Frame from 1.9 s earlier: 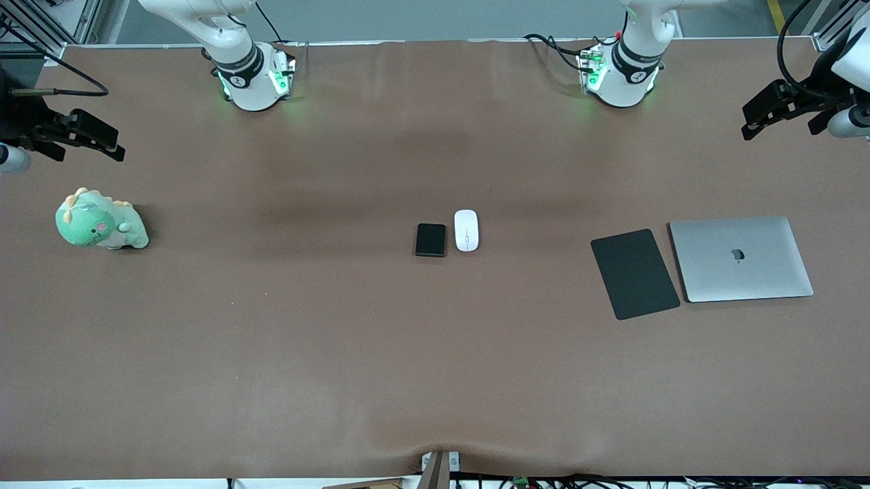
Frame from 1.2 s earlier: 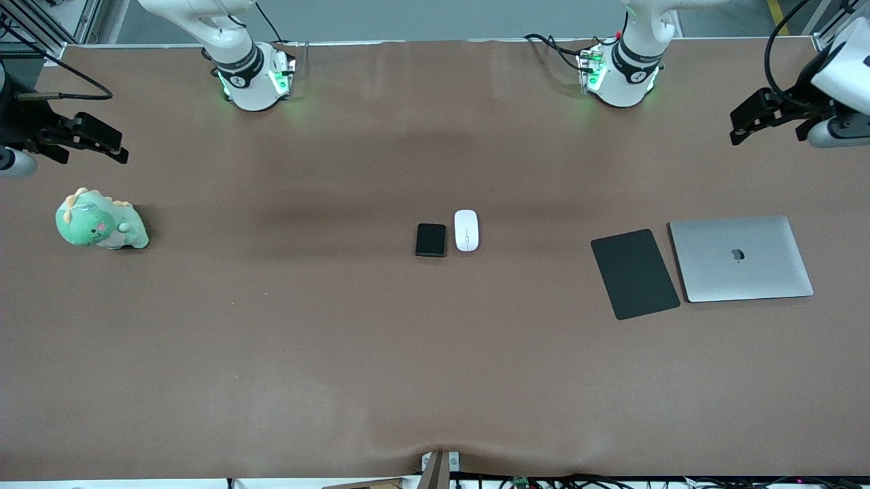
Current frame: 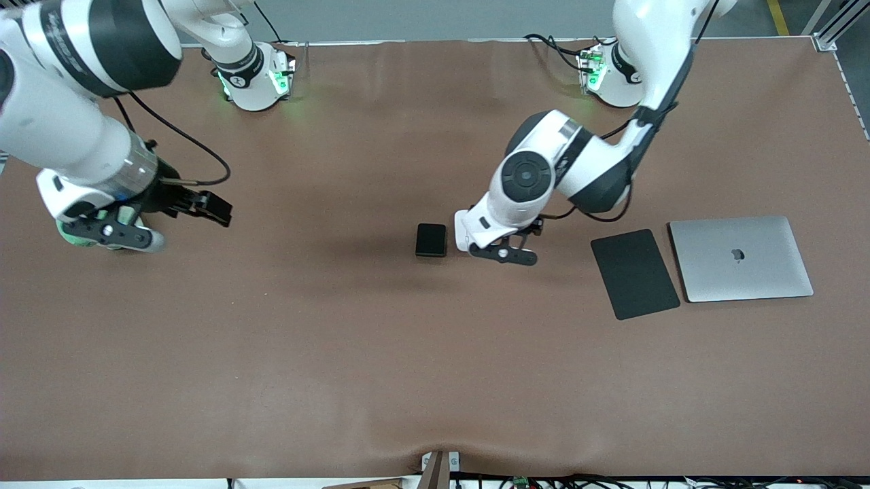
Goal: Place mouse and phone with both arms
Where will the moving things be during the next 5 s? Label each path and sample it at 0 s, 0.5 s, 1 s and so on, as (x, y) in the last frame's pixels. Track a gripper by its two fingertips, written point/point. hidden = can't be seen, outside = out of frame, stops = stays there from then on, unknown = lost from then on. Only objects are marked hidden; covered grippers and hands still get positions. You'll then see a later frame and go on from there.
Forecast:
white computer mouse: (466, 230) (466, 230) (466, 230) (470, 233) (478, 240) hidden hidden hidden (636, 273) stops
robot's left gripper: (481, 225)/(520, 232) (452, 222)/(483, 222) (452, 227)/(479, 226) (456, 228)/(480, 227) (488, 247)/(512, 244) (598, 262)/(625, 260) (636, 263)/(662, 260) (629, 271)/(652, 268) (625, 273)/(647, 270) (636, 274)/(658, 271) (626, 279)/(662, 275)
robot's right gripper: (180, 214)/(228, 222) (237, 248)/(276, 255) (236, 254)/(274, 254) (238, 259)/(276, 256) (286, 261)/(325, 252) (370, 255)/(409, 253) (399, 254)/(435, 255) (407, 252)/(442, 256) (410, 250)/(444, 255) (413, 248)/(447, 253) (418, 249)/(446, 253)

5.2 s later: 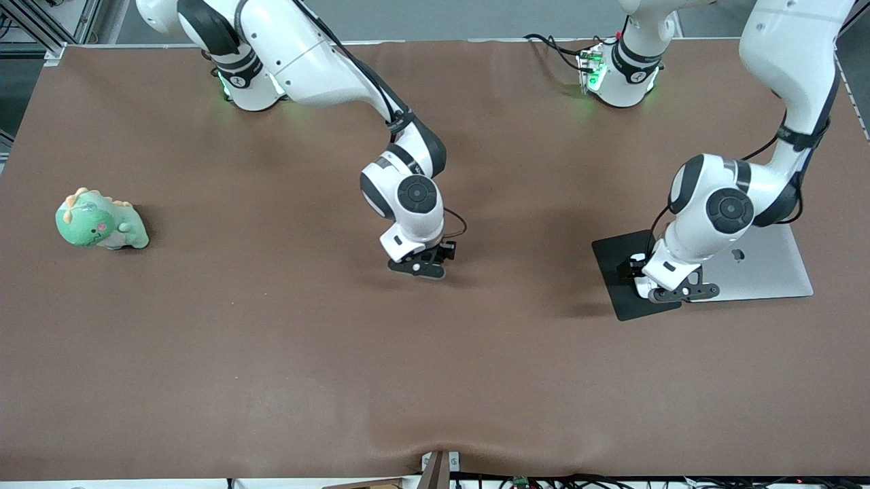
small black phone: (431, 239) (356, 254) (251, 247) (198, 250) (174, 253) (170, 255) stops
robot's left gripper: (627, 279)/(665, 275) (692, 254)/(745, 245) (711, 222)/(769, 211) (715, 182)/(776, 176) (725, 160)/(783, 153) (746, 156)/(805, 150) stops
robot's right gripper: (412, 255)/(440, 259) (330, 260)/(362, 272) (230, 256)/(263, 264) (170, 262)/(201, 263) (158, 269)/(187, 271) (152, 266)/(179, 270) (150, 264)/(176, 267) (147, 260)/(179, 264) (127, 269)/(164, 269) (99, 226)/(146, 223) (83, 179)/(137, 177)

